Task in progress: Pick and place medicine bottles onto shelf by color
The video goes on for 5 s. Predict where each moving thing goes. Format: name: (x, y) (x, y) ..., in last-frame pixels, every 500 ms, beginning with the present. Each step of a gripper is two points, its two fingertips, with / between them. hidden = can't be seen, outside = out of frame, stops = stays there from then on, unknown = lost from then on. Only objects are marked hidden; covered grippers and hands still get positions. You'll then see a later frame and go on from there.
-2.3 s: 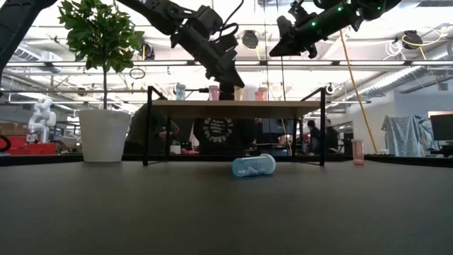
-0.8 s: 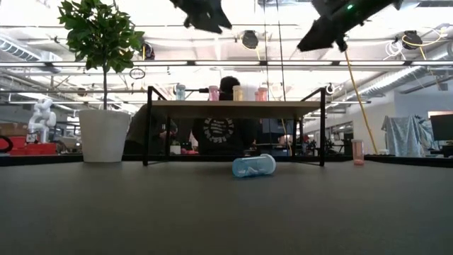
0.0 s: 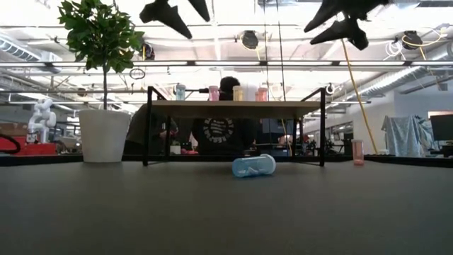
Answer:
left gripper: (191, 38)/(209, 21) (247, 132)/(272, 116) (256, 153)/(280, 143) (255, 157)/(275, 155) (254, 161)/(270, 166) (257, 157)/(268, 159) (268, 93)/(275, 88) (250, 146)/(265, 140) (235, 171)/(260, 161) (237, 164)/(261, 156) (242, 153)/(263, 147)
right gripper: (304, 31)/(310, 43) (330, 51)/(342, 65) (341, 53)/(354, 68) (350, 51)/(362, 66) (358, 48)/(369, 63) (361, 49)/(371, 64) (347, 57)/(356, 76) (354, 83)/(363, 103) (366, 91)/(374, 110) (351, 79)/(357, 102) (329, 64)/(333, 91)

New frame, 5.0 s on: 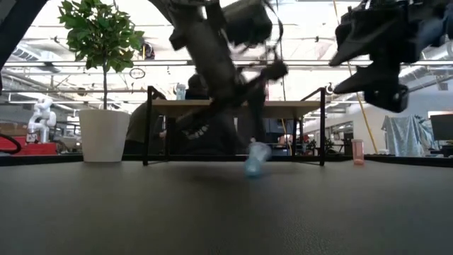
blue medicine bottle: (257, 159) (265, 162) (274, 164) (273, 165) (284, 140) (288, 32) hidden hidden hidden hidden (290, 18)
left gripper: (242, 153)/(263, 147) (252, 158)/(275, 152) (263, 163)/(286, 156) (275, 161)/(288, 168) (282, 141)/(295, 141) (290, 37)/(303, 32) outside outside outside outside (285, 9)/(294, 5)
right gripper: (329, 64)/(333, 91) (336, 72)/(340, 102) (342, 79)/(347, 113) (341, 81)/(347, 115) (339, 66)/(339, 103) (324, 13)/(313, 39) outside outside outside (293, 3)/(292, 8) (290, 26)/(289, 34)

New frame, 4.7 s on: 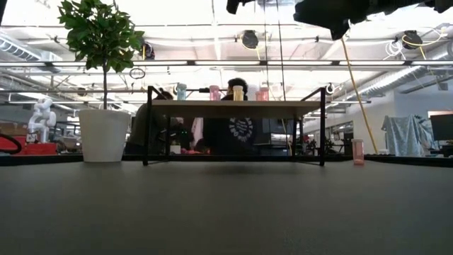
blue medicine bottle: hidden (290, 18) (287, 16) (286, 16) (286, 16) (272, 25) (206, 53) (176, 91) (177, 91) stops
left gripper: outside (285, 9)/(294, 5) (282, 7)/(292, 4) (283, 11)/(291, 3) (283, 11)/(292, 3) (269, 19)/(279, 9) (204, 46)/(214, 42) (174, 82)/(182, 80) (175, 84)/(184, 83) (173, 86)/(189, 83) (174, 81)/(189, 76)
right gripper: (294, 8)/(294, 17) (287, 39)/(285, 45) (285, 35)/(282, 42) (283, 32)/(280, 40) (283, 34)/(281, 42) (284, 40)/(283, 52) (291, 38)/(290, 53) (293, 38)/(293, 55) stops

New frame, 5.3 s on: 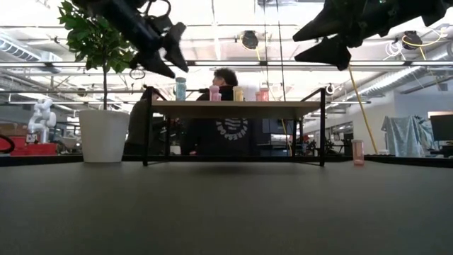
pink medicine bottle: hidden hidden hidden hidden hidden hidden hidden hidden hidden (155, 62) (173, 70)
left gripper: (175, 78)/(188, 72) (107, 51)/(119, 47) outside outside outside outside outside outside outside (151, 54)/(159, 45) (169, 64)/(177, 57)
right gripper: (293, 39)/(294, 58) (296, 33)/(298, 58) (301, 13)/(300, 46) (282, 0)/(278, 23) (248, 2)/(245, 4) (247, 7)/(248, 11) (248, 8)/(249, 12) (248, 8)/(249, 12) (268, 15)/(271, 22) (299, 25)/(303, 37) (314, 35)/(318, 48)

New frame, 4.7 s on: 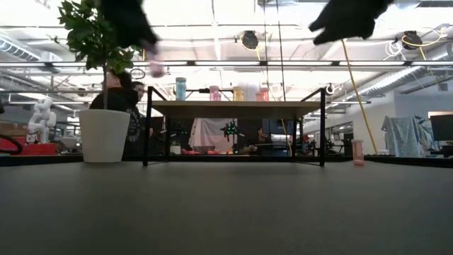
pink medicine bottle: (155, 62) (181, 75) (208, 87) (213, 90) stops
left gripper: (151, 54)/(159, 45) (178, 68)/(186, 63) (204, 83)/(213, 81) (207, 76)/(217, 71) (205, 63)/(215, 54) outside outside outside outside outside outside
right gripper: (309, 28)/(314, 43) (316, 38)/(320, 51) (323, 47)/(326, 59) (325, 42)/(327, 58) (326, 34)/(327, 53) outside outside outside outside outside outside

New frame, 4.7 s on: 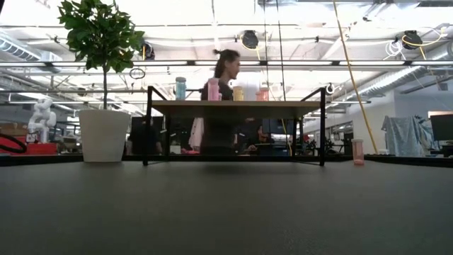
yellow medicine bottle: hidden hidden (393, 134) (364, 142) (361, 150) (359, 152) (357, 152) (357, 152) (357, 152) (357, 145) (357, 135)
left gripper: outside outside outside outside outside outside (318, 2)/(317, 0) (316, 3)/(316, 1) (314, 5)/(315, 1) (313, 9)/(315, 6) (313, 16)/(314, 13)
right gripper: outside outside (398, 133)/(375, 129) (366, 142)/(357, 135) (374, 160)/(365, 148) (370, 161)/(362, 150) (366, 159)/(359, 151) (370, 165)/(361, 158) (374, 172)/(363, 165) (369, 166)/(360, 160) (358, 153)/(352, 147)

